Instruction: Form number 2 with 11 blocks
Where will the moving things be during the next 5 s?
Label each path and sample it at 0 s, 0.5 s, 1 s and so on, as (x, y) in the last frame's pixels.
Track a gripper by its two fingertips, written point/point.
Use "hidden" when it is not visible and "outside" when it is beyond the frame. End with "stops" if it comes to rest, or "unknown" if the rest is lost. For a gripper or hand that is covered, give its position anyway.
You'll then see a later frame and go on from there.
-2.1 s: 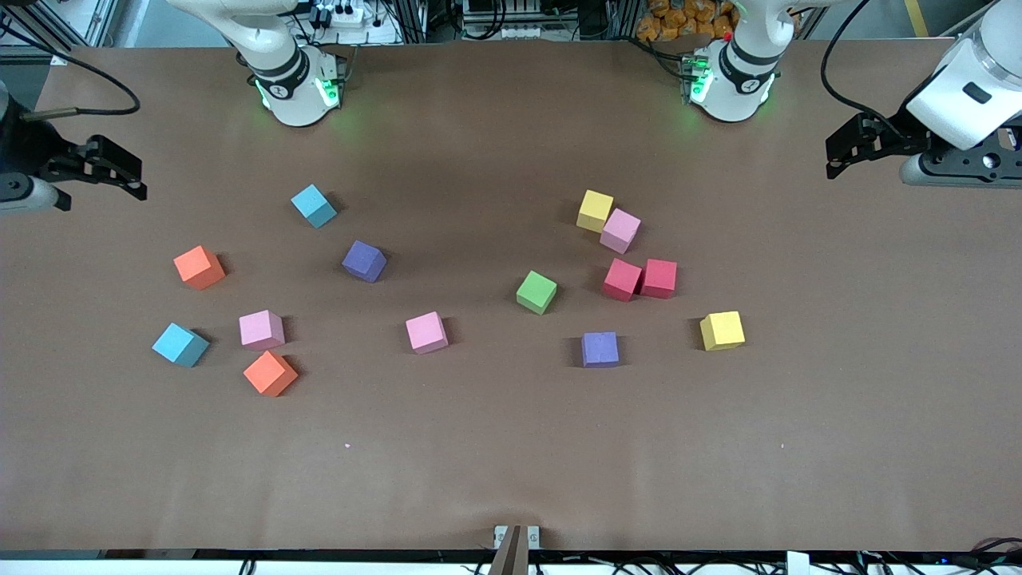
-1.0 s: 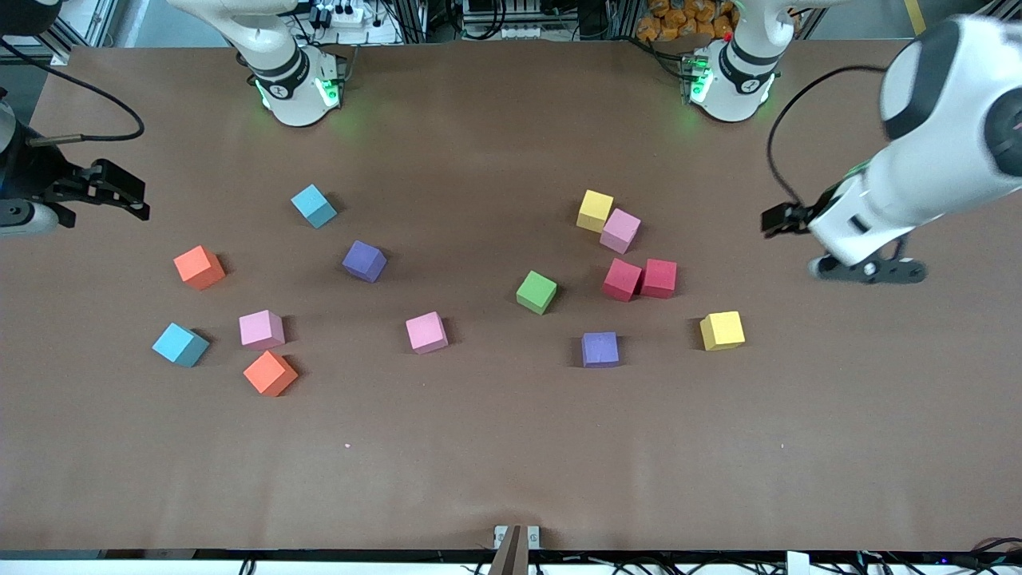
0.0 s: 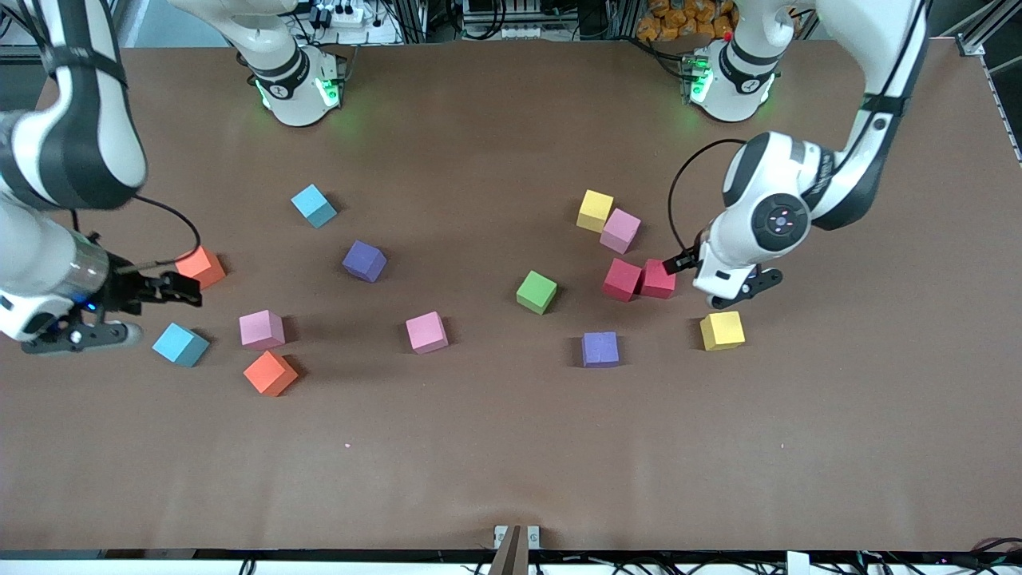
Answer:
pink block: (262, 329) (262, 329) (262, 329) (262, 329) (262, 329) (262, 329) (262, 329) (261, 331) (253, 329) (240, 323) (236, 320)
robot's left gripper: (674, 266)/(715, 247) (650, 272)/(691, 260) (647, 277)/(689, 270) (645, 282)/(686, 276) (648, 275)/(689, 263) (641, 279)/(680, 262) (638, 293)/(678, 281) (636, 288)/(676, 278) (637, 282)/(673, 274) (646, 281)/(671, 274) (645, 278)/(668, 263)
robot's right gripper: (141, 308)/(197, 301) (180, 316)/(228, 309) (199, 320)/(244, 310) (205, 330)/(249, 320) (219, 329)/(262, 319) (234, 328)/(274, 317) (237, 338)/(277, 328) (247, 337)/(279, 329) (245, 338)/(271, 331) (227, 326)/(255, 318) (224, 324)/(252, 315)

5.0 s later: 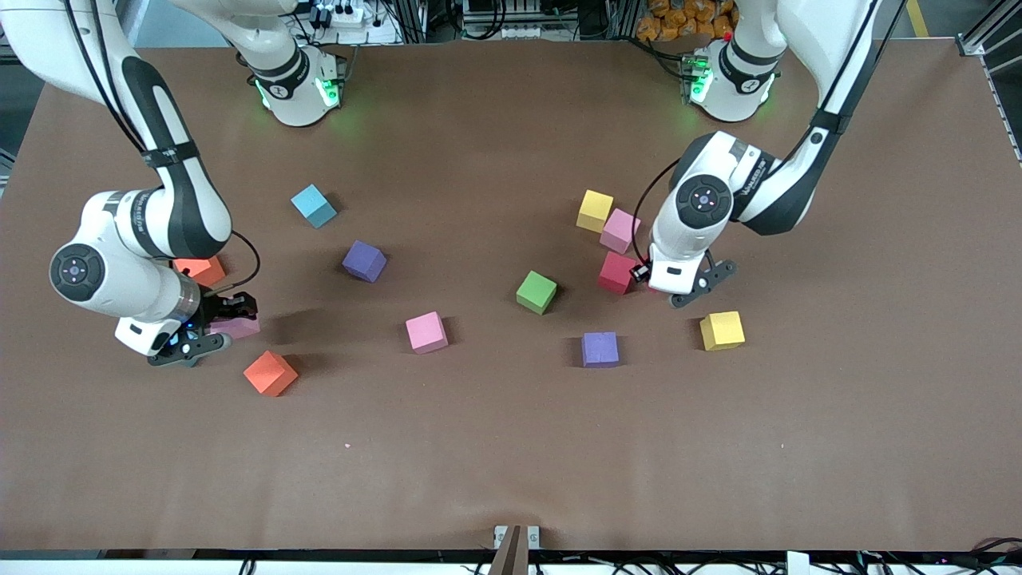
red block: (647, 273) (607, 240) (525, 165) (509, 157) (493, 149) (487, 148) stops
pink block: (236, 319) (241, 315) (251, 310) (253, 309) (256, 307) (257, 307) (257, 307) (257, 307) (263, 301) (305, 287) (361, 254)
robot's left gripper: (644, 278)/(667, 263) (599, 242)/(615, 220) (514, 165)/(531, 147) (481, 157)/(503, 147) (469, 139)/(492, 137) (474, 145)/(497, 145) (472, 150)/(495, 149) (468, 151)/(501, 149) (456, 145)/(496, 140) (516, 219)/(557, 202) (587, 275)/(628, 258)
robot's right gripper: (224, 323)/(252, 315) (228, 318)/(256, 309) (237, 314)/(265, 304) (243, 312)/(271, 302) (243, 311)/(271, 301) (243, 311)/(271, 301) (243, 311)/(271, 301) (243, 311)/(271, 301) (244, 307)/(272, 297) (287, 298)/(315, 284) (372, 272)/(395, 252)

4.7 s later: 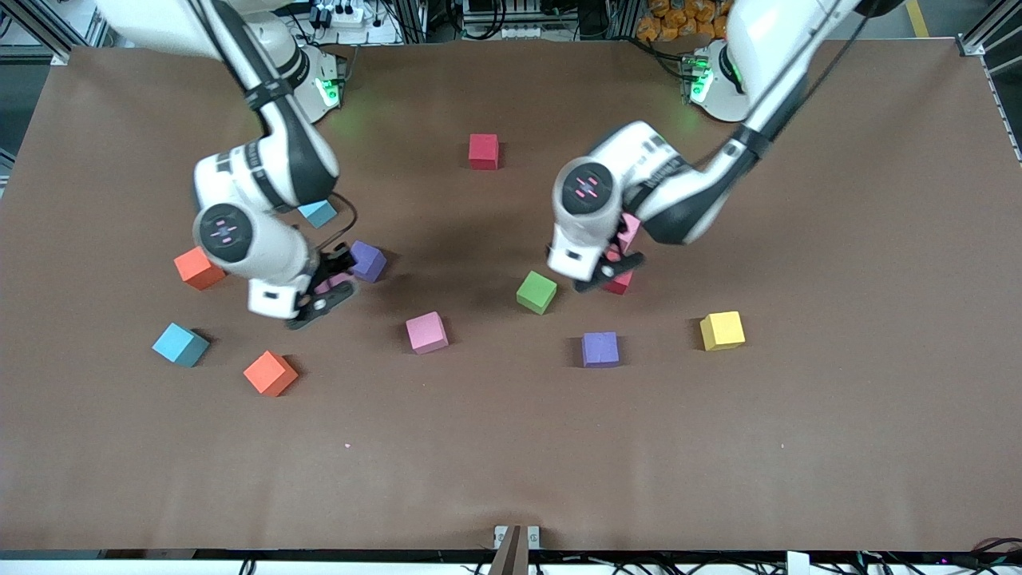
pink block: (334, 280) (383, 235) (432, 190) (442, 168) (443, 163) (447, 167) (454, 165) (450, 153) stops
robot's left gripper: (565, 258)/(605, 239) (588, 272)/(629, 258) (594, 276)/(638, 274) (610, 269)/(651, 278) (611, 270)/(653, 281) (605, 271)/(646, 282) (601, 271)/(641, 280) (604, 276)/(641, 282) (609, 280)/(636, 282) (613, 287)/(640, 285) (615, 287)/(643, 281)
robot's right gripper: (321, 289)/(348, 271) (402, 246)/(421, 225) (426, 194)/(441, 171) (434, 183)/(440, 159) (442, 177)/(445, 153) (449, 181)/(449, 158) (455, 179)/(455, 155) (449, 166)/(449, 142) stops

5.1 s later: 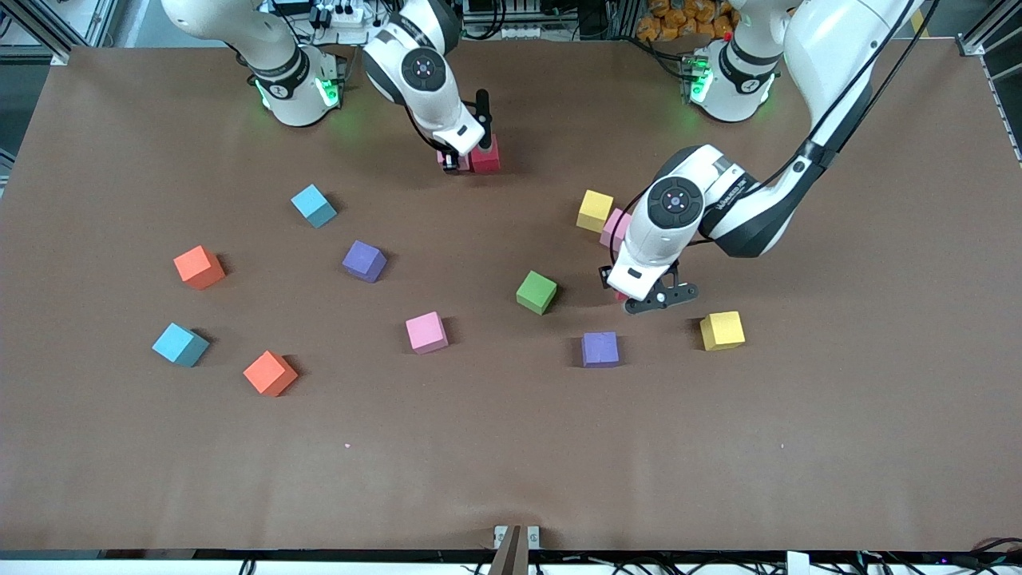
red block: (624, 284) (620, 275) (620, 274) (620, 273) (620, 273) (620, 273) (627, 276) (654, 283) (659, 282) (647, 275) (639, 270)
robot's left gripper: (615, 287)/(643, 280) (608, 278)/(635, 269) (608, 276)/(635, 266) (608, 276)/(635, 266) (608, 276)/(635, 266) (609, 276)/(635, 266) (613, 279)/(640, 268) (654, 291)/(679, 276) (646, 286)/(671, 271) (633, 279)/(658, 265) (633, 279)/(658, 265)

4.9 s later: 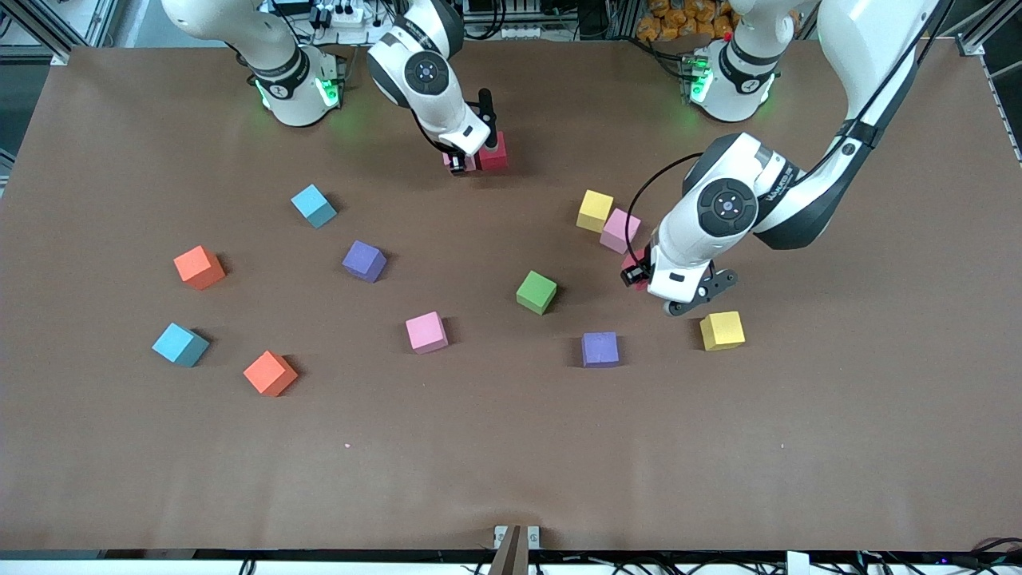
red block: (639, 270) (640, 272) (640, 272) (640, 272) (640, 272) (640, 272) (623, 255) hidden hidden hidden (537, 155)
robot's left gripper: (633, 279)/(658, 265) (634, 280)/(659, 265) (634, 280)/(659, 265) (635, 279)/(660, 265) (635, 279)/(660, 264) (635, 279)/(660, 264) (619, 266)/(645, 252) (572, 209)/(597, 197) (542, 160)/(566, 148) (529, 155)/(543, 134) (537, 168)/(540, 143)
robot's right gripper: (461, 168)/(458, 145) (460, 168)/(457, 146) (461, 167)/(459, 144) (463, 169)/(462, 145) (464, 174)/(462, 141) (465, 175)/(462, 139) (442, 166)/(442, 126) (328, 227)/(342, 183) (227, 251)/(254, 211) (192, 309)/(227, 273) (215, 332)/(249, 298)

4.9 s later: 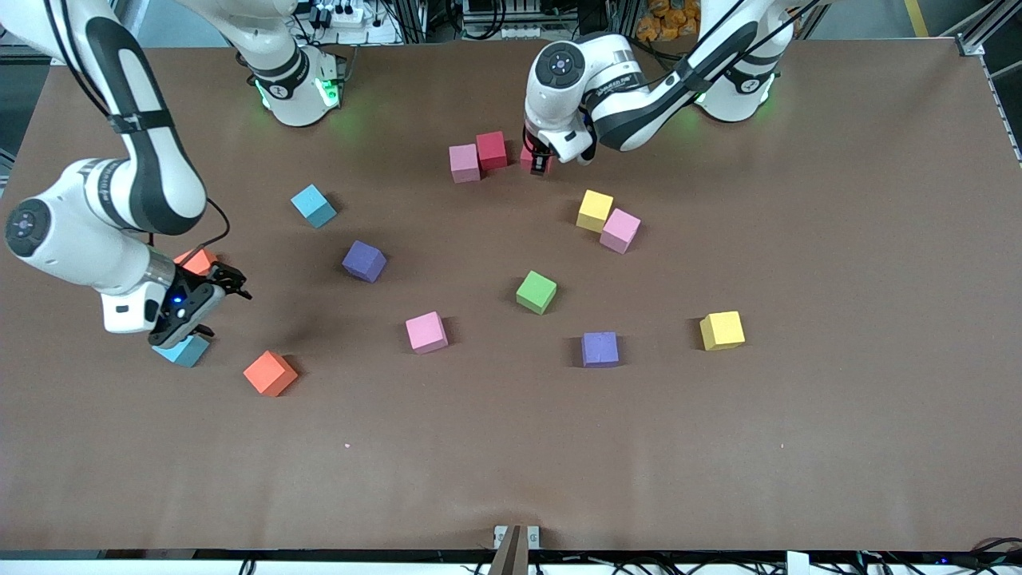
red block: (537, 155) (538, 153) (533, 153) (528, 155) (523, 157) (516, 158) (514, 162) stops
robot's left gripper: (536, 168)/(540, 143) (539, 169)/(538, 144) (534, 167)/(533, 142) (534, 173)/(533, 150) (526, 173)/(525, 149) (515, 173)/(515, 149) (512, 183)/(511, 157) (512, 188)/(511, 152) (509, 183)/(509, 145) (511, 185)/(512, 145) (566, 253)/(572, 209)
robot's right gripper: (212, 331)/(246, 297) (219, 351)/(254, 318) (221, 378)/(256, 345) (224, 382)/(259, 350) (245, 393)/(280, 361) (247, 397)/(281, 366) (255, 392)/(277, 372) (254, 392)/(278, 372) (256, 392)/(278, 373) (259, 390)/(279, 372) (251, 374)/(272, 356)

